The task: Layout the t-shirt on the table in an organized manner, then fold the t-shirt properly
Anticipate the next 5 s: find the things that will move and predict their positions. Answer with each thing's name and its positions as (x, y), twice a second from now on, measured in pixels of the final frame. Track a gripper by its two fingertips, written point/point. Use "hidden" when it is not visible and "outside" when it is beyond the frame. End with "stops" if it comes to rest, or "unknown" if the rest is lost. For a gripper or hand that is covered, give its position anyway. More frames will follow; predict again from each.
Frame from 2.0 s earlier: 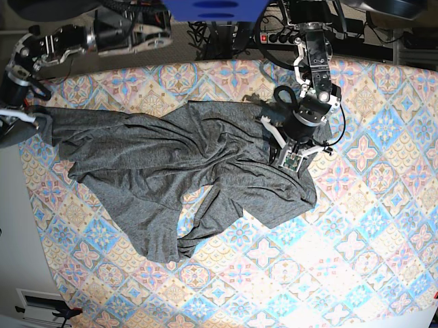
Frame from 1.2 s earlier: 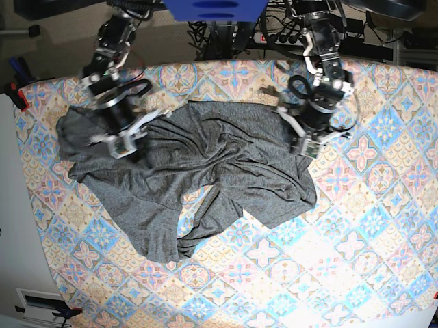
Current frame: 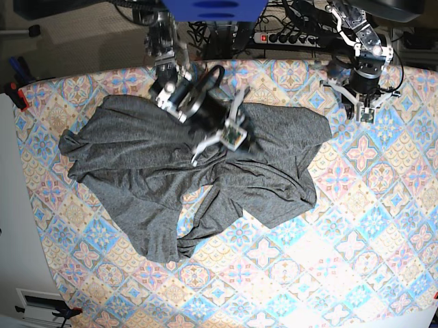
robot's left gripper: (358, 124)/(352, 123) (358, 125)/(351, 124) (358, 125)/(351, 124) (353, 126)/(347, 125) (350, 125)/(344, 124) (337, 138)/(331, 136) (295, 169)/(289, 165) (267, 165)/(262, 161) (281, 133)/(277, 129) (288, 126)/(283, 122) (295, 125)/(291, 120)
robot's right gripper: (251, 148)/(250, 149) (257, 137)/(256, 138) (267, 119)/(249, 143) (287, 139)/(269, 165) (271, 133)/(253, 157) (189, 172)/(162, 185) (138, 190)/(112, 194) (117, 191)/(94, 192) (113, 206)/(92, 205) (120, 194)/(102, 190) (120, 183)/(100, 186)

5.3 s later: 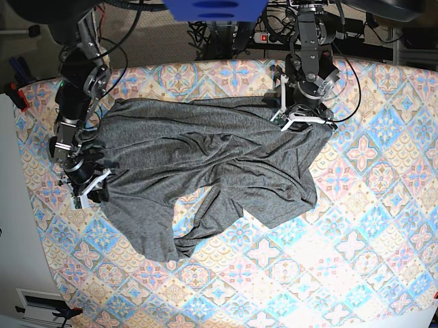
grey t-shirt: (198, 163) (197, 160) (198, 158) (199, 157) (199, 156) (199, 155) stops
robot's left gripper: (298, 125)/(293, 120) (296, 126)/(291, 121) (296, 125)/(291, 121) (295, 126)/(291, 122) (293, 126)/(288, 121) (293, 126)/(288, 121) (293, 126)/(289, 121) (294, 125)/(289, 120) (294, 125)/(289, 121) (295, 137)/(290, 133) (290, 138)/(285, 134)
robot's right gripper: (110, 184)/(104, 185) (93, 181)/(92, 182) (95, 175)/(94, 175) (88, 149)/(87, 150) (101, 146)/(85, 148) (112, 160)/(92, 164) (124, 206)/(106, 213) (130, 196)/(115, 200) (126, 190)/(113, 194) (109, 220)/(108, 220) (116, 189)/(115, 190)

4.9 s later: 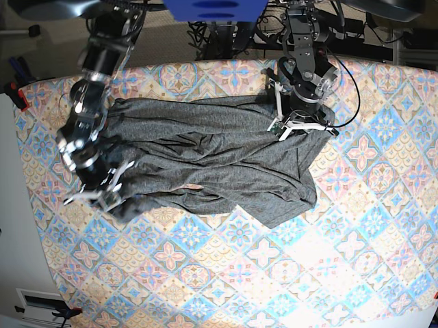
grey t-shirt: (197, 153) (200, 150) (204, 147) stops
robot's left gripper: (290, 138)/(285, 134) (291, 143)/(285, 139) (290, 143)/(284, 139) (281, 158)/(276, 154) (280, 159)/(275, 154) (278, 155)/(273, 151) stops
robot's right gripper: (112, 207)/(111, 207) (102, 170)/(100, 171) (78, 153)/(76, 153) (93, 130)/(92, 130) (100, 124)/(85, 126) (96, 147)/(72, 150) (158, 152)/(137, 161) (149, 211)/(128, 219) (179, 164)/(161, 173) (171, 178)/(153, 188) (169, 187)/(152, 196)

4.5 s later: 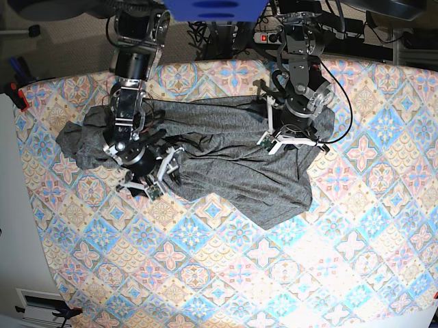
robot's left gripper: (279, 153)/(274, 149) (279, 154)/(274, 149) (279, 152)/(274, 148) (282, 151)/(277, 146) (284, 150)/(279, 146) (283, 147)/(278, 143) (282, 133)/(277, 129) (284, 130)/(279, 126) (286, 125)/(281, 121) (289, 135)/(283, 131) (299, 163)/(292, 160)
robot's right gripper: (171, 178)/(153, 188) (169, 187)/(152, 196) (166, 182)/(161, 184) (162, 186)/(162, 186) (132, 231)/(132, 231) (187, 182)/(187, 183) (237, 164)/(237, 164) (266, 159)/(266, 159) (271, 150)/(265, 171) (271, 166)/(263, 188) (243, 186)/(232, 206)

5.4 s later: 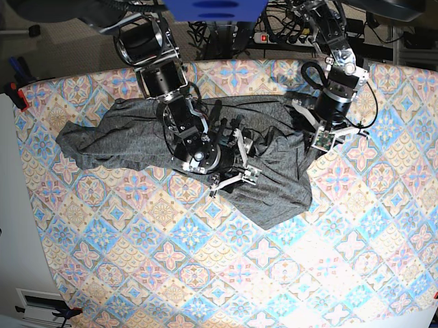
grey t-shirt: (203, 146) (203, 146) (203, 146) (202, 144) (200, 141) (198, 138) stops
robot's left gripper: (315, 164)/(308, 162) (324, 161)/(317, 159) (325, 161)/(317, 159) (324, 160)/(317, 158) (323, 160)/(316, 158) (323, 159)/(316, 156) (323, 158)/(316, 156) (320, 162)/(313, 161) (317, 159)/(299, 154) (365, 134)/(348, 127) (345, 127)/(328, 123)
robot's right gripper: (244, 161)/(234, 179) (236, 186)/(224, 203) (238, 172)/(227, 188) (232, 198)/(232, 199) (245, 151)/(244, 152) (253, 154)/(253, 155) (277, 131)/(277, 131) (282, 117)/(273, 146) (239, 139)/(222, 165) (215, 146)/(195, 169) (217, 146)/(196, 169)

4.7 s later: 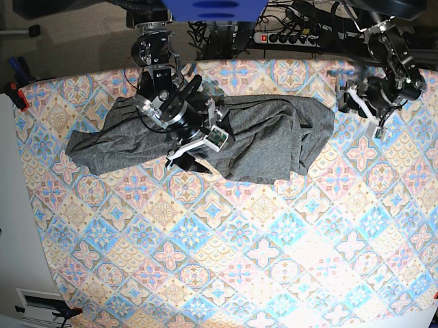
grey t-shirt: (200, 136) (195, 137) (190, 138) (191, 137) (195, 134) (199, 134) (193, 135) (180, 135) (173, 134) stops
robot's left gripper: (361, 121)/(344, 116) (322, 133)/(305, 129) (291, 143)/(275, 137) (258, 143)/(255, 142) (290, 142)/(287, 141) (299, 143)/(297, 142) (256, 146)/(254, 144) (208, 138)/(206, 135) (175, 137)/(173, 135) (159, 142)/(150, 124) (158, 162)/(150, 146)
robot's right gripper: (218, 146)/(198, 169) (217, 146)/(197, 169) (201, 148)/(180, 170) (193, 150)/(170, 171) (153, 159)/(125, 171) (150, 159)/(121, 171) (146, 159)/(118, 169) (120, 160)/(90, 164) (114, 159)/(85, 162) (110, 157)/(81, 159) (106, 159)/(77, 159)

